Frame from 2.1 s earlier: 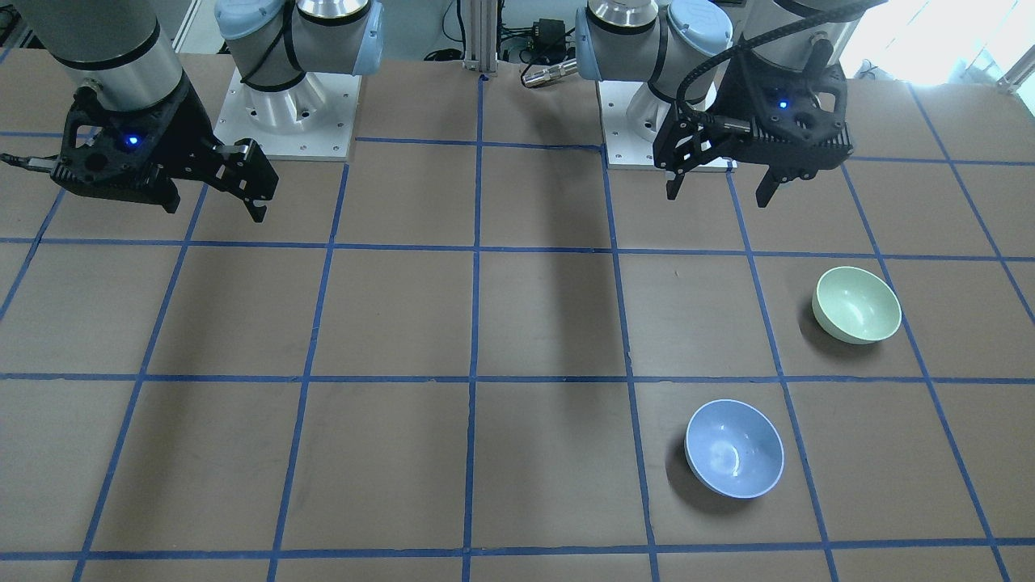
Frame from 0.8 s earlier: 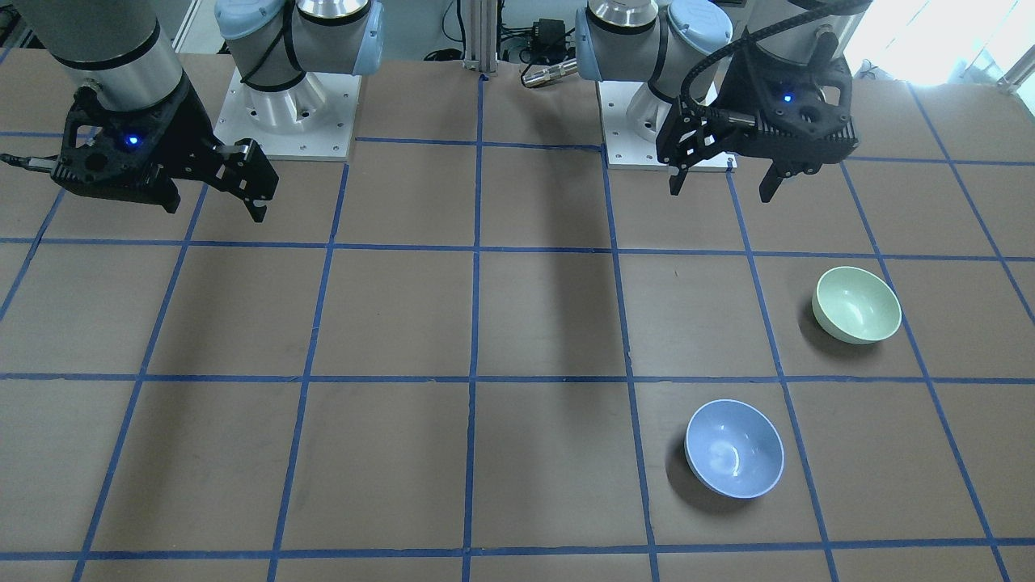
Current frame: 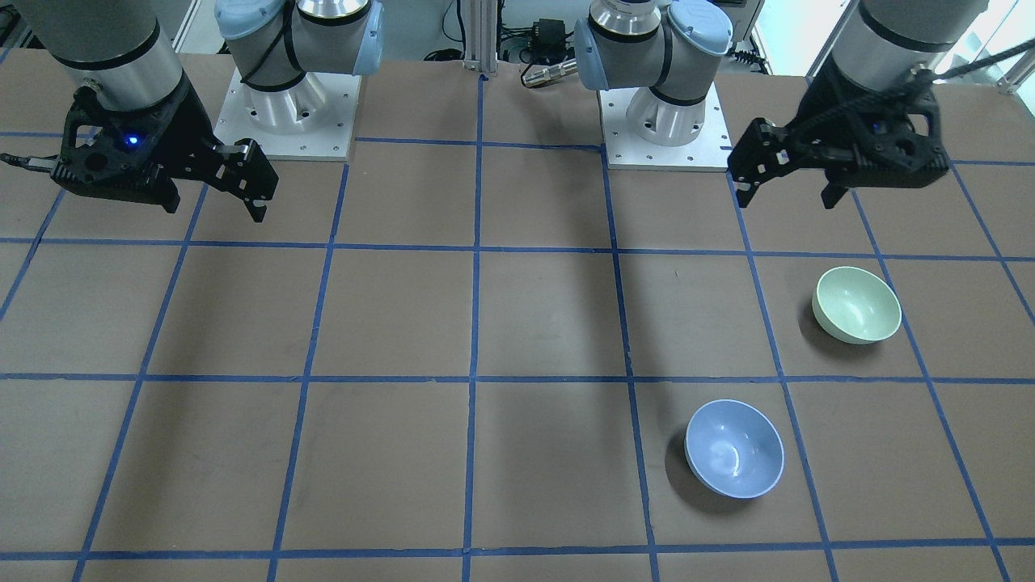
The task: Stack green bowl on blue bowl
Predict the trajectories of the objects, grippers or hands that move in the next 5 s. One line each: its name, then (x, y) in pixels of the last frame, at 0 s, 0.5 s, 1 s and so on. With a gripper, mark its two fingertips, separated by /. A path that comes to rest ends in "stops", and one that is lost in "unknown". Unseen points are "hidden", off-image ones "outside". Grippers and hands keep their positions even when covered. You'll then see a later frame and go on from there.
robot's left gripper: (804, 204)/(726, 203) (882, 226)/(811, 224) (921, 264)/(858, 259) (943, 274)/(885, 267) (938, 286)/(884, 280) (933, 291)/(881, 285) (920, 298)/(871, 291) (910, 306)/(862, 299) (904, 311)/(858, 304) (896, 313)/(854, 307) (871, 312)/(853, 309)

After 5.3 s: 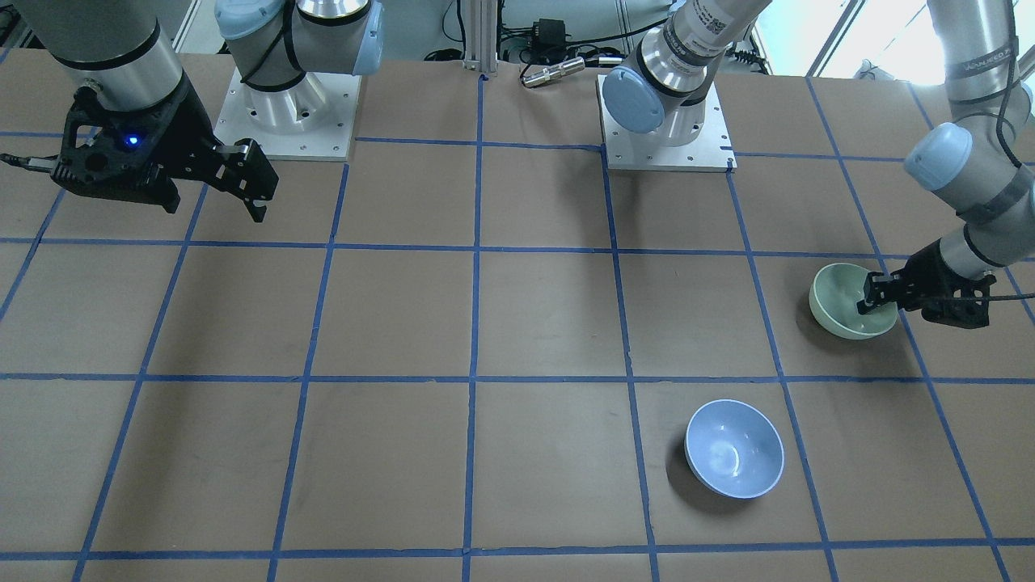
green bowl: (852, 301) (850, 301) (851, 300) (856, 304) (858, 329) (845, 351) (812, 385) (780, 425) (769, 438) (758, 444) (747, 447)
robot's left gripper: (867, 312)/(858, 310) (870, 310)/(863, 309) (873, 310)/(868, 309) (878, 311)/(874, 310) (894, 332)/(889, 331) (857, 367)/(852, 366) (816, 411)/(811, 411) (797, 430)/(792, 430) (782, 445)/(778, 445) (781, 448)/(776, 448) (783, 446)/(768, 446)

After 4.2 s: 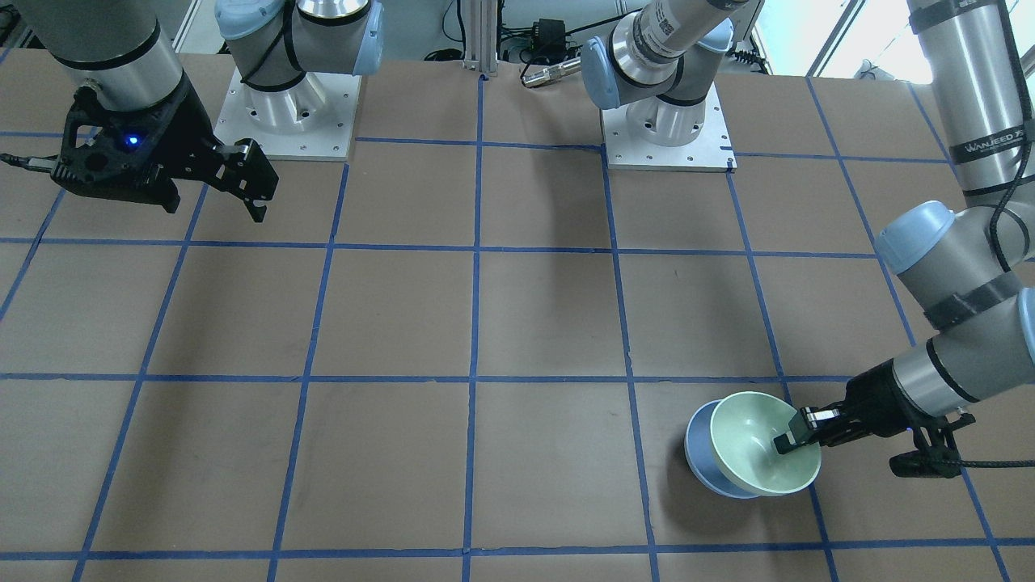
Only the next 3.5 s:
green bowl: (765, 443) (754, 445) (743, 447) stops
robot's left gripper: (781, 447)/(777, 447) (780, 448)/(776, 448) (791, 445)/(765, 446) (818, 431)/(771, 432) (793, 374)/(729, 374) (754, 285)/(681, 285) (735, 222)/(658, 222) (761, 203)/(680, 200)

